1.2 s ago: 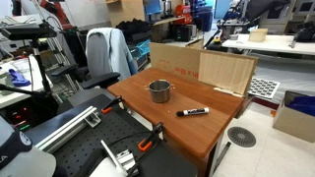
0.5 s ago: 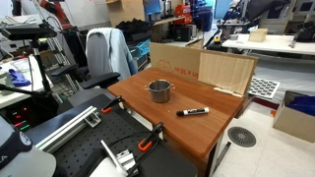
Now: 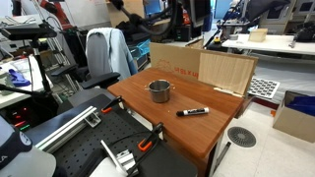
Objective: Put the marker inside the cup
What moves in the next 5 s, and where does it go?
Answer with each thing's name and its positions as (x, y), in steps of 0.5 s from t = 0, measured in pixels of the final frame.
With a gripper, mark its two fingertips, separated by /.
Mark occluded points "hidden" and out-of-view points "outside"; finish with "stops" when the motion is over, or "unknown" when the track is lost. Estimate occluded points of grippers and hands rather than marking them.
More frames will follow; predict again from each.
black and white marker: (192, 112) (192, 112) (192, 112) (192, 112) (192, 112) (193, 112) (193, 108) (192, 88) (185, 70) (170, 71) (162, 74)
gripper: (196, 35)/(180, 24) (205, 78)/(193, 62) (205, 102)/(196, 85) (211, 118)/(203, 99) (210, 123)/(203, 105) (207, 121)/(203, 112) (207, 113)/(205, 110) (204, 88)/(202, 85) (200, 64)/(197, 61) (180, 66)/(178, 64) (170, 69)/(167, 67)

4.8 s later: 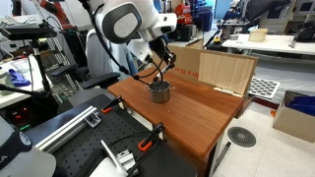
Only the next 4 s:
black and white marker: (163, 72) (161, 78) (166, 79) (164, 82) (163, 85) (161, 87) stops
gripper: (173, 67)/(170, 65) (170, 71)/(167, 69) (176, 71)/(173, 69) (179, 69)/(176, 67) (176, 77)/(171, 74) (177, 81)/(166, 74) (180, 73)/(167, 66) (177, 65)/(165, 58) (177, 66)/(165, 58)

